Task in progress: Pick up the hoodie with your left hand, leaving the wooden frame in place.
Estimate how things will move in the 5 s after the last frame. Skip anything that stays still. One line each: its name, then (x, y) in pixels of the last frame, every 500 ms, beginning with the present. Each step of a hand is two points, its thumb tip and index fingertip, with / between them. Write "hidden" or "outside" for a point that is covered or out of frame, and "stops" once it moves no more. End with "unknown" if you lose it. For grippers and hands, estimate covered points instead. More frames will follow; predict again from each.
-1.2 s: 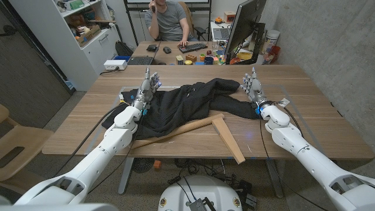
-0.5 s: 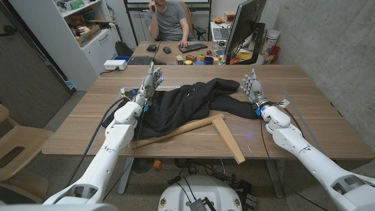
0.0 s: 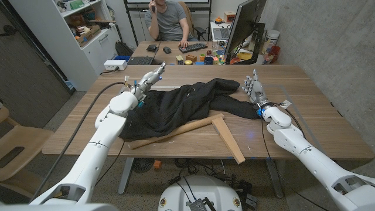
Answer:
black hoodie: (178, 107) (178, 107) (178, 107) (178, 107) (177, 107) (176, 108) (173, 107) (171, 103) (167, 92) (163, 78) (162, 64)
left robot hand: (165, 62)/(163, 66) (170, 70)/(166, 71) (176, 78)/(170, 75) (182, 87)/(174, 80) (187, 97)/(179, 88) (184, 106)/(179, 94) (176, 107)/(177, 95) (171, 101)/(175, 88) (168, 81)/(173, 69) (166, 56)/(172, 43) (163, 33)/(169, 22)

